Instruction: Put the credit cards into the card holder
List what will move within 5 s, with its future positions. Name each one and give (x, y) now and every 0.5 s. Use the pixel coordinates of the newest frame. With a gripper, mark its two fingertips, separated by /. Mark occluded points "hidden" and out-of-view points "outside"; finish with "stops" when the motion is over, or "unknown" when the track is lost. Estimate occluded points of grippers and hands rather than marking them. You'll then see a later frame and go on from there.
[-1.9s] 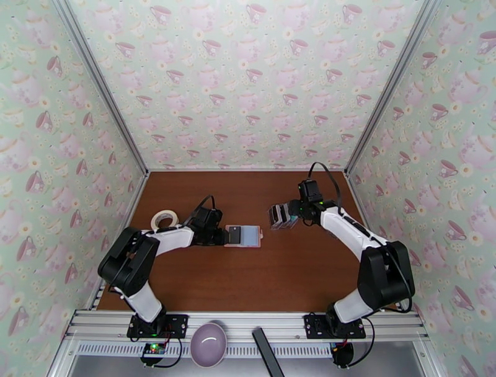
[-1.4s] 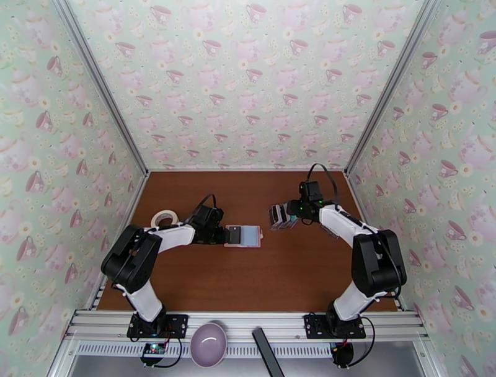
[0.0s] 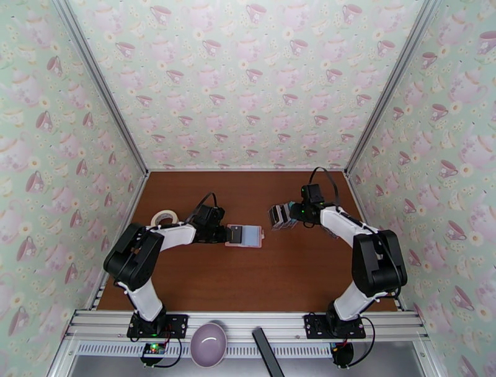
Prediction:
teal credit card: (293, 211) (293, 210) (294, 208) (292, 206) (279, 209) (273, 210) (291, 207) (294, 209) stops
left gripper: (231, 237)/(231, 232) (232, 237)/(232, 231) (232, 237)/(232, 231) (232, 237)/(232, 231) (232, 237)/(232, 231) (234, 238)/(234, 231) (244, 241)/(244, 232) (247, 240)/(246, 233) (246, 240)/(245, 233) (243, 240)/(243, 233) (240, 240)/(240, 233)
right gripper: (291, 215)/(292, 207) (294, 212)/(294, 204) (293, 209)/(294, 202) (291, 208)/(292, 201) (279, 213)/(281, 206) (275, 215)/(276, 209) (290, 211)/(292, 204) (293, 212)/(295, 205) (285, 217)/(287, 210) (267, 227)/(269, 220) (250, 238)/(251, 231)

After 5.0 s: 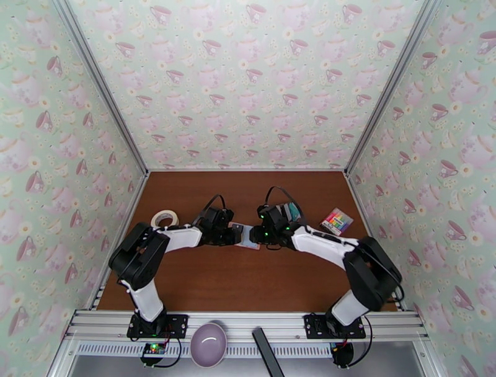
right gripper: (250, 238)/(251, 231) (246, 232)/(247, 224) (247, 236)/(248, 228) (244, 234)/(246, 226) (242, 231)/(244, 224) (241, 229)/(244, 223) (244, 227)/(246, 221) (244, 225)/(247, 219) (243, 224)/(246, 218) (240, 218)/(243, 211) (235, 220)/(238, 213)

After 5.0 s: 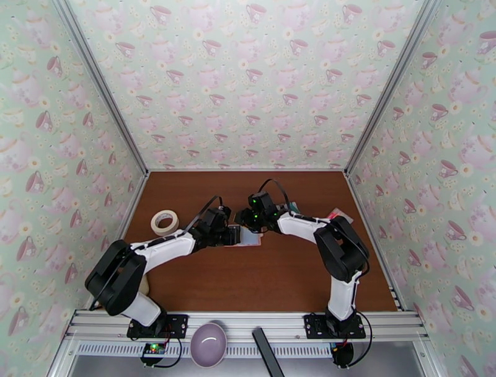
left gripper: (239, 241)/(239, 227) (243, 239)/(243, 229) (245, 239)/(244, 231) (246, 243)/(246, 234) (248, 242)/(247, 233) (248, 241)/(248, 233) (248, 240)/(248, 233) (247, 241)/(247, 233) (248, 242)/(248, 233) (245, 241)/(245, 231) (242, 241)/(242, 229)
right gripper: (235, 220)/(238, 213) (245, 222)/(248, 215) (247, 222)/(249, 216) (244, 225)/(247, 218) (243, 226)/(245, 219) (243, 225)/(245, 217) (245, 215)/(247, 208) (244, 222)/(247, 215) (242, 224)/(244, 217) (239, 223)/(241, 215) (235, 223)/(237, 216)

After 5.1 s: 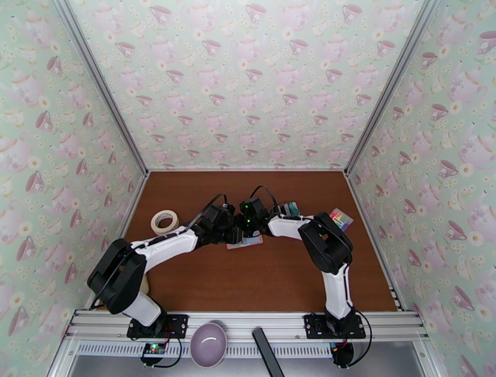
teal credit card: (294, 211) (294, 211) hidden hidden (294, 211) (294, 210) (294, 208) (279, 212) (254, 219) (242, 221) (243, 225)
left gripper: (242, 240)/(241, 229) (241, 245)/(241, 236) (239, 240)/(238, 232) (238, 239)/(238, 230) (238, 237)/(237, 229) (236, 238)/(236, 229) (235, 239)/(234, 230) (231, 238)/(231, 230) (227, 235)/(226, 229) stops
right gripper: (234, 223)/(236, 216) (234, 223)/(236, 216) (253, 206)/(256, 199) (275, 207)/(277, 199) (296, 208)/(299, 199) (295, 208)/(298, 199) (295, 209)/(297, 199) (282, 214)/(284, 206) (260, 224)/(262, 217) (248, 228)/(250, 221) (249, 231)/(250, 226)

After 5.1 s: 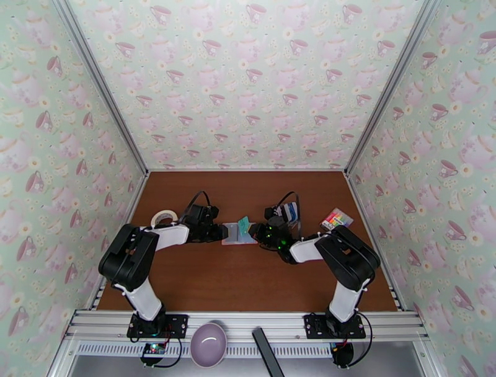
right gripper: (249, 232)/(250, 227) (249, 233)/(250, 228) (249, 235)/(250, 229) (247, 236)/(249, 231) (245, 237)/(247, 232) (243, 237)/(245, 232) (242, 237)/(244, 231) (240, 232)/(242, 226) (240, 229)/(242, 223) (240, 232)/(241, 225) (237, 232)/(238, 225)

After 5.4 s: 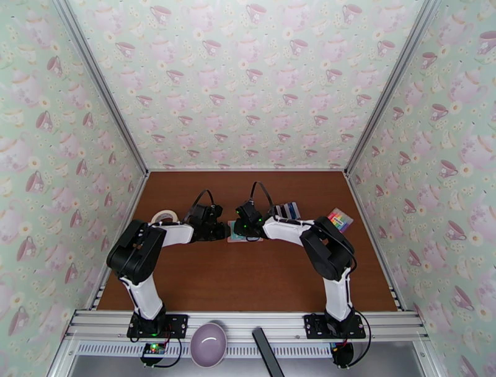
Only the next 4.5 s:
left gripper: (230, 234)/(230, 228) (231, 234)/(230, 228) (231, 235)/(230, 229) (231, 237)/(230, 231) (238, 239)/(237, 232) (241, 239)/(241, 232) (242, 239)/(242, 232) stops
right gripper: (234, 231)/(236, 224) (234, 230)/(236, 223) (240, 223)/(242, 216) (247, 227)/(248, 220) (248, 226)/(250, 218) (249, 226)/(251, 218) (247, 226)/(249, 218) (244, 225)/(247, 218) stops

